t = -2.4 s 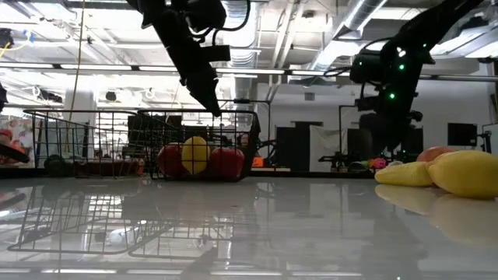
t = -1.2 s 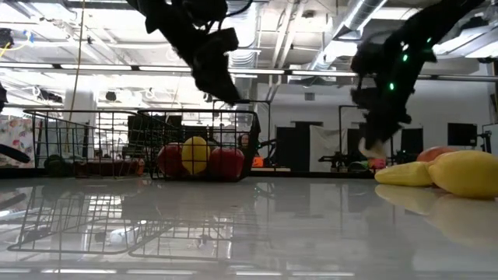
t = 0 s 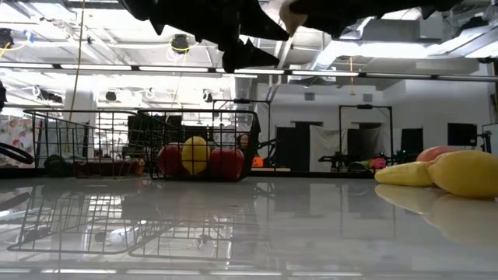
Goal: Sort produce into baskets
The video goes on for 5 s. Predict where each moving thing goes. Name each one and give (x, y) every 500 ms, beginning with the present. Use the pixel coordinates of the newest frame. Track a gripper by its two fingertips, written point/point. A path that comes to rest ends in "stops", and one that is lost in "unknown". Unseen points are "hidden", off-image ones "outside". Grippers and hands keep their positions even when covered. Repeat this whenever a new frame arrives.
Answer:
white garlic bulb: (293, 16) (288, 12) (285, 11) (285, 13) (285, 16) (282, 19) (231, 45) (180, 70) (143, 89) (136, 116) (143, 167)
robot's left gripper: (280, 62)/(289, 40) (286, 45)/(294, 24) (288, 40)/(291, 32) (289, 38)/(289, 37) (288, 40)/(288, 39) (286, 43)/(286, 42) (233, 54)/(234, 53) (164, 83)/(165, 83) (134, 103)/(136, 104) (119, 104)/(127, 108) (144, 104)/(154, 104)
robot's right gripper: (291, 9)/(291, 20) (283, 8)/(283, 18) (283, 7)/(283, 17) (283, 5)/(283, 18) (283, 7)/(284, 21) (298, 2)/(297, 17) (313, 45)/(313, 54) (313, 57)/(314, 66) (313, 55)/(313, 65) (314, 57)/(314, 66) (328, 79)/(327, 90)

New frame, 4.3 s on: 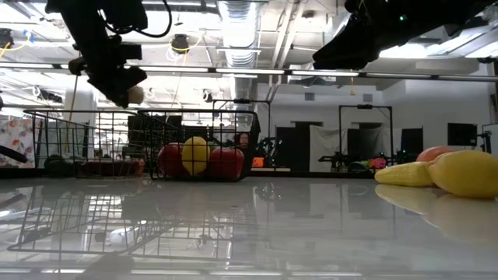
white garlic bulb: (134, 95) (141, 147) (146, 167) stops
yellow corn cob: (411, 174) (411, 174) (411, 174) (411, 174) (410, 175) (388, 159) (322, 58) (289, 22) (267, 6) (262, 12) (235, 46)
robot's left gripper: (122, 106)/(126, 107) (120, 105)/(133, 110) (182, 73)/(190, 68) (188, 64)/(196, 58) (188, 65)/(196, 58) (195, 61)/(198, 49) (237, 51)/(237, 31) (272, 34)/(273, 11) (275, 19)/outside (274, 19)/(276, 7) (242, 61)/(247, 55)
robot's right gripper: (314, 56)/(314, 66) (314, 58)/(315, 69) (367, 122)/(368, 131) (379, 162)/(390, 162) (392, 181)/(401, 178) (379, 169)/(382, 168) (306, 52)/(303, 62) outside outside outside outside

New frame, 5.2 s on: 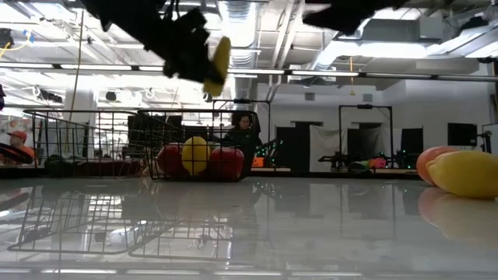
yellow corn cob: (218, 67) (157, 87) (133, 118) (109, 148) (88, 153) stops
round orange: (439, 166) (439, 166) (439, 166) (439, 166) (439, 166) (435, 166) (409, 158) (328, 107) (250, 103) (228, 126) (223, 127)
robot's left gripper: (219, 84)/(226, 82) (152, 97)/(160, 102) (120, 106)/(131, 116) (121, 111)/(134, 123) (125, 114)/(138, 124) (130, 116)/(142, 124) (137, 117)/(148, 122) (144, 94)/(154, 98) (195, 69)/(200, 54) (193, 68)/(199, 53) (196, 61)/(200, 42)
robot's right gripper: outside/(304, 21) (307, 42)/(306, 60) (370, 117)/(374, 123) (416, 139)/(431, 134) (437, 155)/(453, 149) (426, 165)/(442, 160) (416, 152)/(425, 150) (328, 92)/(336, 102) (245, 45)/(255, 57) (250, 60)/(258, 75) (380, 99)/(368, 116)

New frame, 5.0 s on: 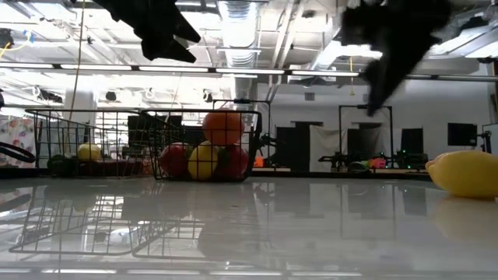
yellow-orange fruit: (454, 170) (454, 170) (450, 170) (358, 124) (271, 94) (237, 94) hidden hidden hidden hidden hidden
robot's left gripper: (196, 61)/(200, 42) (195, 59)/(199, 39) (194, 60)/(199, 40) (199, 48)/(203, 34) (198, 41)/(199, 32) (187, 36)/(187, 17) (186, 37)/(187, 17) (186, 37)/(187, 19) (186, 38)/(187, 20) (185, 41)/(186, 24) (183, 46)/(184, 30)
robot's right gripper: (380, 99)/(368, 116) (453, 152)/(438, 153) (468, 175)/(453, 174) (347, 111)/(347, 117) (259, 89)/(265, 94) (225, 90)/(232, 95) (237, 75)/(243, 81) (261, 65)/(265, 73) (311, 66)/(315, 77) (363, 84)/(358, 98) (413, 103)/(407, 114)

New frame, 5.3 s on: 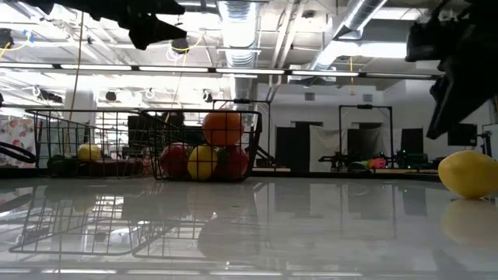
yellow lemon: (469, 174) (468, 175) (479, 175) (475, 175) (475, 175) (475, 175) (451, 159) (391, 121) (273, 66) (234, 89) (236, 142)
robot's left gripper: (187, 35)/(186, 14) (187, 34)/(186, 12) (187, 36)/(187, 15) (187, 36)/(187, 15) (186, 37)/(187, 16) (186, 39)/(186, 19) (186, 39)/(186, 19) (187, 33)/(190, 8) (183, 23)/(185, 0) (158, 30)/(156, 6) (148, 39)/(145, 16)
robot's right gripper: (440, 130)/(431, 137) (463, 152)/(449, 155) (466, 156)/(450, 156) (464, 136)/(466, 140) (491, 146)/outside (491, 173)/(488, 166) (482, 170)/(476, 166) (398, 116)/(397, 117) (276, 60)/(280, 69) (236, 80)/(240, 93) (275, 49)/(278, 64)

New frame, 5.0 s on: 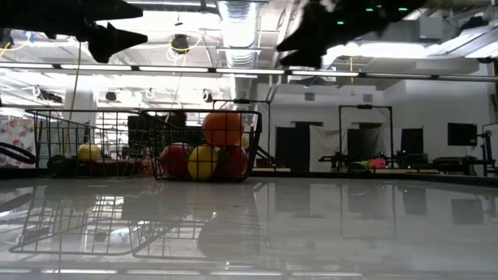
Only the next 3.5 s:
robot's left gripper: (148, 39)/(145, 16) (149, 40)/(143, 15) (144, 56)/(132, 33) (130, 71)/(106, 46) (131, 78)/(111, 55) stops
robot's right gripper: (275, 49)/(278, 64) (325, 46)/(327, 60) (359, 62)/(361, 78) (371, 85)/(373, 108) (375, 109)/(381, 132) stops

